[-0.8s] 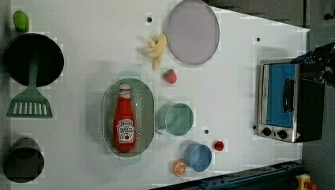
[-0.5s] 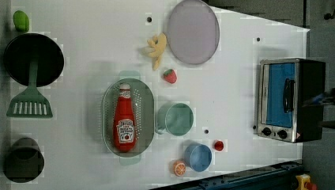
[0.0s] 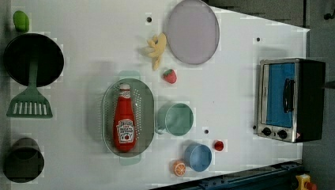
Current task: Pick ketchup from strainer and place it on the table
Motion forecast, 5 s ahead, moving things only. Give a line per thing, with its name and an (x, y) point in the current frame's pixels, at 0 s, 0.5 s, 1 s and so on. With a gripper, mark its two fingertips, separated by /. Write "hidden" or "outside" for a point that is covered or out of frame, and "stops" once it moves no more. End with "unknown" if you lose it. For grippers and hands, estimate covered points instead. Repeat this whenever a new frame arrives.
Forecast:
red ketchup bottle: (125, 121) (125, 121) (125, 121) (125, 121) (125, 121) (125, 119) (123, 117) (130, 119) (145, 125) (181, 100) (222, 73)
robot gripper: outside outside (167, 132)/(179, 133) (136, 137)/(150, 139) (120, 141)/(136, 142) (115, 138)/(132, 139) (113, 131)/(129, 132) (120, 132)/(134, 133) (134, 137)/(148, 139) (171, 110)/(185, 111) (213, 80)/(227, 80)

